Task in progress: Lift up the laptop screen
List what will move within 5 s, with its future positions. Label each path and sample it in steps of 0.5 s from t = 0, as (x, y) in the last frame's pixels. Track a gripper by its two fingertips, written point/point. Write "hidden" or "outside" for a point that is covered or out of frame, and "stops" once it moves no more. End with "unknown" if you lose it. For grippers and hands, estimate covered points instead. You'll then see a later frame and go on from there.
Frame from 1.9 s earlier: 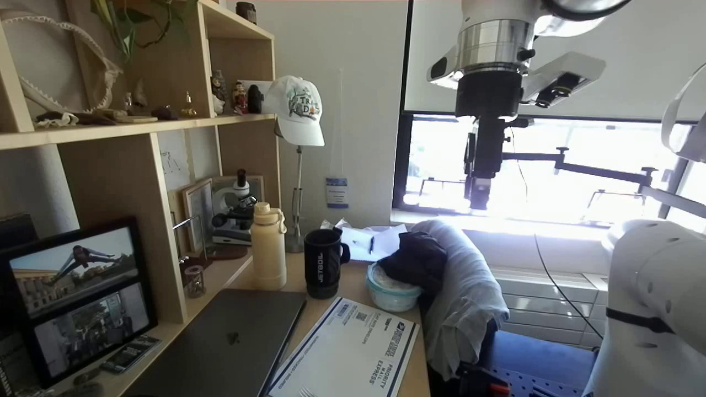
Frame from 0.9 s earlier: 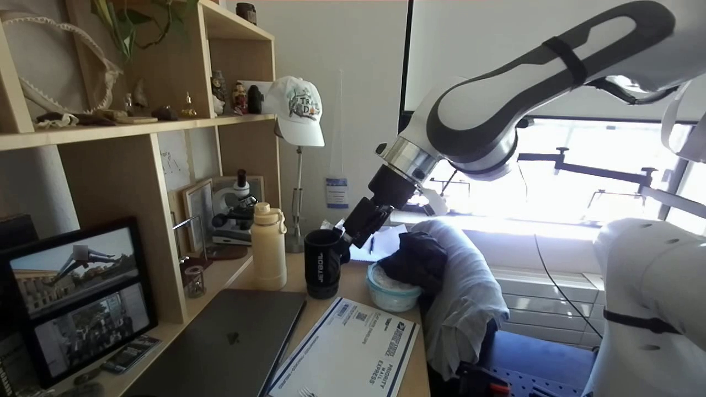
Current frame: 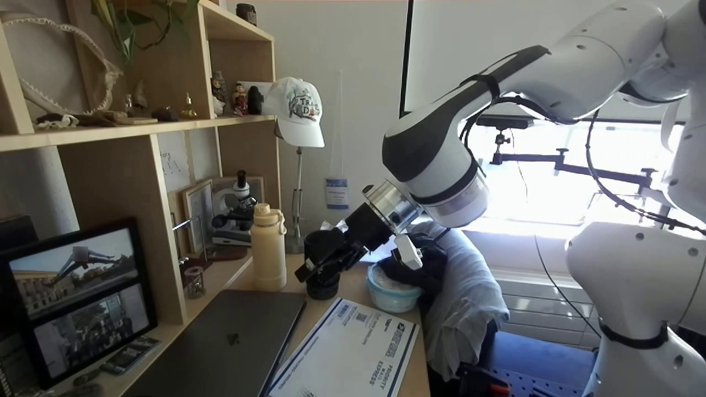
gripper: (321, 280)/(301, 279) (322, 292)/(302, 294) (325, 293)/(305, 293) (309, 307)/(292, 307) (286, 321)/(269, 319) (287, 331)/(266, 323) (298, 343)/(275, 333) (297, 332)/(275, 322) (290, 325)/(267, 316) (284, 336)/(259, 328) (293, 344)/(266, 337)

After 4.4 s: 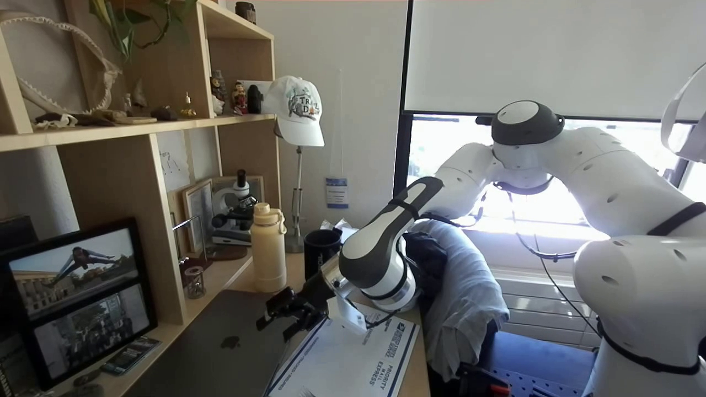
gripper: (284, 336)/(260, 328) (290, 340)/(264, 333) (304, 350)/(275, 344) (303, 337)/(275, 330) (304, 327)/(277, 319) (299, 330)/(271, 323) (294, 337)/(266, 331) stops

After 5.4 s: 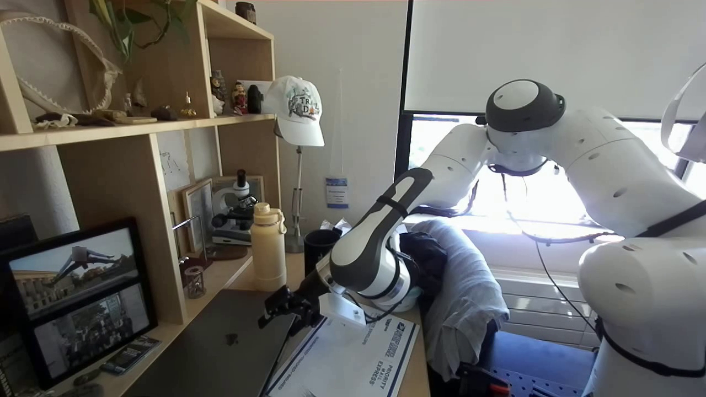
dark gray laptop: (224, 351) (224, 350) (224, 348) (224, 347) (223, 346) (222, 345) (219, 345) (217, 343) (212, 341) (205, 338) (202, 334)
gripper: (289, 332)/(262, 325) (288, 329)/(261, 322) (282, 318)/(256, 311) (262, 292)/(237, 285) (251, 283)/(228, 278) (238, 276)/(215, 274) (227, 270)/(204, 270) (223, 268)/(200, 268) (219, 266)/(196, 264) (205, 260)/(182, 260) (176, 230)/(151, 229)

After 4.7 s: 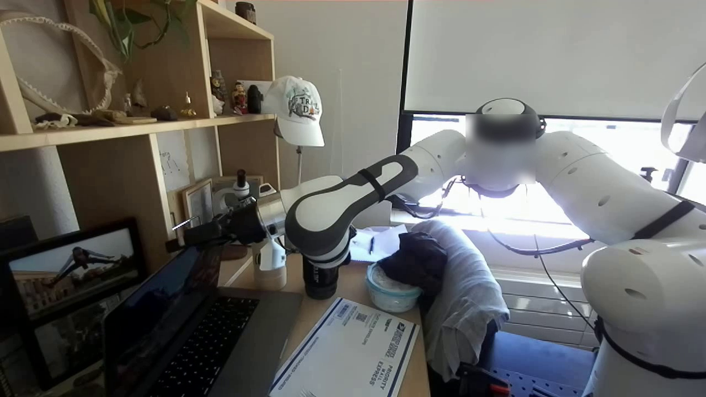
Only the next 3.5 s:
gripper: (191, 248)/(168, 248) (167, 219)/(142, 217) (160, 213)/(132, 210) (163, 220)/(130, 219) (197, 254)/(159, 261) (225, 282)/(183, 298) (252, 308)/(209, 331) (272, 323)/(230, 348)

